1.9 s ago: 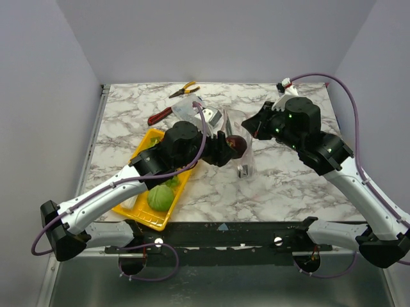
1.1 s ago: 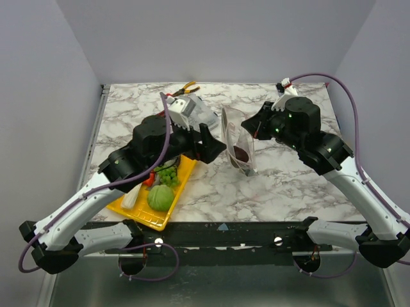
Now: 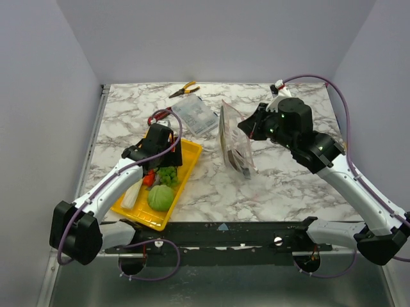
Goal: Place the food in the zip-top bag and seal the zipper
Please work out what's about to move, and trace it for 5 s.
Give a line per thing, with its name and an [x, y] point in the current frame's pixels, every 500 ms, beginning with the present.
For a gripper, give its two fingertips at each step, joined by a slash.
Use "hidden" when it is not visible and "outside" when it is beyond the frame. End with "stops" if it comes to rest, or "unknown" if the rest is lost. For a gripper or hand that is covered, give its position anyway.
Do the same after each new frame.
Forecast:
green grape bunch: [168, 176] [169, 176] [169, 172] [168, 165] [181, 161] [218, 161] [235, 141] [237, 138] [234, 153] [229, 164] [229, 166]
robot's left gripper: [158, 160]/[179, 159] [155, 169]/[171, 163] [165, 166]/[167, 165] [161, 155]/[163, 155] [174, 150]/[175, 151] [213, 147]/[213, 149] [230, 128]/[231, 130] [234, 115]/[234, 117] [232, 121]/[237, 132] [206, 122]/[220, 137] [156, 143]/[179, 145]

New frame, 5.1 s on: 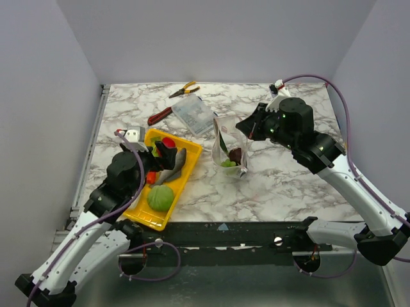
orange-red carrot: [152, 170] hidden hidden hidden [155, 154] [167, 145] [200, 132] [222, 136] [224, 158] [225, 164] [224, 166]
robot's left gripper: [153, 147]/[176, 148] [146, 175]/[164, 167] [149, 180]/[164, 171] [153, 177]/[159, 173] [150, 172]/[156, 168] [157, 162]/[163, 159] [190, 142]/[193, 145] [223, 136]/[225, 141] [213, 132]/[225, 143] [185, 137]/[203, 147] [206, 156]/[216, 163]

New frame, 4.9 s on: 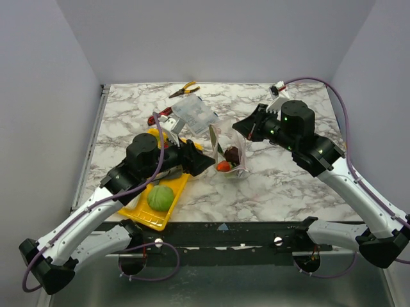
orange-red carrot: [224, 166] [225, 166] hidden hidden [222, 169] [222, 167] [229, 151] [224, 161] stops
robot's left gripper: [203, 152]/[215, 160] [210, 139]/[219, 153] [220, 156]/[229, 165] [214, 162]/[223, 172] [209, 171]/[215, 178] [210, 167]/[212, 170] [217, 146]/[219, 149] [201, 144]/[215, 155] [162, 145]/[184, 152] [158, 164]/[178, 166] [165, 169]/[184, 170]

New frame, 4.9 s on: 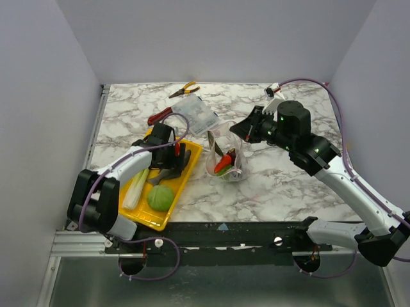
clear zip-top bag: [227, 152] [227, 152] [227, 152] [227, 152] [227, 149] [232, 140] [233, 143] [230, 147] [228, 147] stops
dark purple round fruit: [231, 157] [231, 157] [231, 157] [231, 157] [233, 155] [236, 142] [238, 147] hidden hidden hidden hidden
green grape bunch: [225, 170] [225, 170] [225, 170] [225, 170] [226, 167] [231, 157] [228, 157] [223, 161] [223, 164] stops
orange-red carrot: [224, 162] [223, 163] [223, 163] [223, 163] [223, 160] [228, 150] [226, 148] [221, 150] [218, 153] [216, 156] [215, 159]
grey toy fish: [172, 168] [175, 168] [176, 167] [171, 164] [184, 158] [201, 152] [192, 154] [193, 149] [205, 149] [218, 151] [224, 153]
robot's left gripper: [164, 167]/[183, 168] [166, 174]/[184, 172] [173, 173]/[183, 171] [168, 167]/[178, 165] [178, 158]/[188, 157] [198, 163]/[207, 163] [190, 154]/[203, 159] [188, 143]/[201, 150] [189, 136]/[206, 145] [180, 133]/[206, 144] [184, 161]/[202, 168]
robot's right gripper: [231, 128]/[231, 128] [232, 128]/[232, 128] [232, 127]/[232, 127] [232, 127]/[232, 127] [233, 124]/[233, 124] [237, 111]/[237, 111] [235, 114]/[235, 114] [229, 117]/[229, 117] [225, 118]/[225, 118] stops

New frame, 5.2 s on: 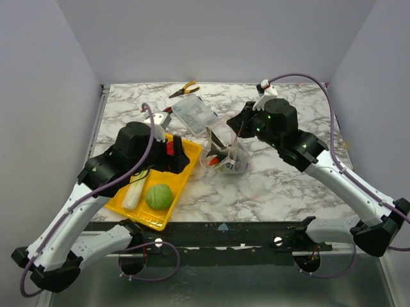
green grape bunch: [225, 166] [224, 168] [225, 168] [225, 168] [225, 168] [225, 168] [225, 168] [225, 168] [224, 168] [219, 167] [213, 166]
grey toy fish: [225, 154] [224, 155] [226, 155] [225, 155] [225, 155] [225, 155] [226, 155] [227, 155] [227, 156] [227, 161] [226, 165]
red tomato: [176, 151] [176, 151] [176, 151] [176, 151] [175, 151] [171, 149] [175, 151] [195, 150] [216, 146] [219, 147] [223, 148]
robot's left gripper: [169, 155]/[190, 160] [154, 160]/[174, 151] [160, 161]/[173, 147] [168, 158]/[175, 145] [169, 156]/[175, 146] [163, 150]/[171, 142] [165, 153]/[175, 149] [185, 146]/[197, 151] [205, 139]/[219, 148] [207, 134]/[222, 142] [207, 129]/[229, 139]

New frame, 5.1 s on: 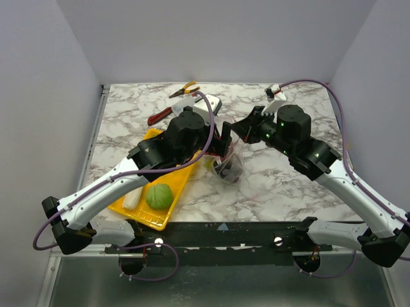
green grape bunch: [213, 166] [217, 169] [219, 171] [222, 172] stops
orange-red carrot: [213, 154] [211, 160] [213, 164] [218, 165] stops
red tomato: [224, 148] [228, 153] [227, 152] [233, 154] stops
green cabbage: [159, 196] [159, 196] [159, 196] [159, 196] [159, 196] [159, 196] [159, 197] [157, 199] [155, 198] [164, 177] [194, 155]
robot's left gripper: [206, 127]/[231, 138] [190, 132]/[214, 142] [194, 159]/[208, 165] [223, 154]/[223, 154] [211, 156]/[212, 156] [198, 154]/[209, 157] [159, 176]/[181, 171] [146, 199]/[167, 186] [143, 206]/[161, 194] [158, 169]/[168, 167] [194, 149]/[200, 157]
robot's right gripper: [231, 125]/[231, 125] [231, 125]/[231, 125] [231, 126]/[231, 126] [234, 127]/[234, 127] [238, 126]/[238, 126] stops

